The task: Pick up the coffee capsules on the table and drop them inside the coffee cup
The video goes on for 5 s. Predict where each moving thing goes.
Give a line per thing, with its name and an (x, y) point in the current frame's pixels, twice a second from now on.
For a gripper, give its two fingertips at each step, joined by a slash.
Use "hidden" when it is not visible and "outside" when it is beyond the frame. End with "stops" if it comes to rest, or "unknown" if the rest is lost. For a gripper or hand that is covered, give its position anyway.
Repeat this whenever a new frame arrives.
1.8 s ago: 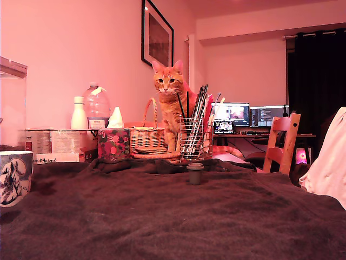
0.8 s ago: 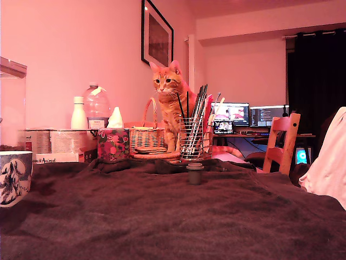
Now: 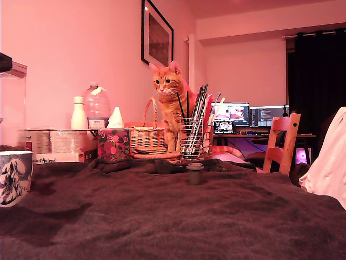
gripper: (3, 64)/(4, 64) (29, 85)/(29, 85) (46, 104)/(58, 95) (55, 121)/(82, 106) (81, 139)/(109, 127) (100, 154)/(129, 147) (132, 151)/(159, 145) (156, 156)/(182, 150) (172, 156)/(197, 151) (179, 158)/(204, 153) (185, 168)/(210, 164)

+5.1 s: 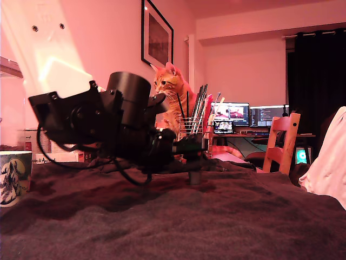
dark coffee capsule: (195, 173) (195, 173) (195, 173) (196, 173) (198, 173) (198, 163) (195, 154) (175, 131) (143, 131) (106, 128) (59, 121)
gripper: (185, 165)/(210, 161) (187, 171)/(212, 168) (187, 175)/(209, 172) (191, 174)/(203, 172) (196, 172)/(207, 171) (197, 162)/(208, 161) (192, 153)/(203, 152) (169, 128)/(180, 126) (142, 121)/(153, 118) (101, 122)/(112, 120) (54, 119)/(66, 116)

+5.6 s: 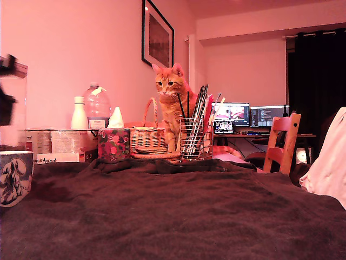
dark coffee capsule: (4, 112) hidden hidden (4, 140) hidden hidden hidden hidden hidden hidden hidden
gripper: outside/(9, 108) outside outside outside/(7, 134) outside/(7, 140) outside/(7, 142) (3, 107)/(3, 107) outside outside outside outside

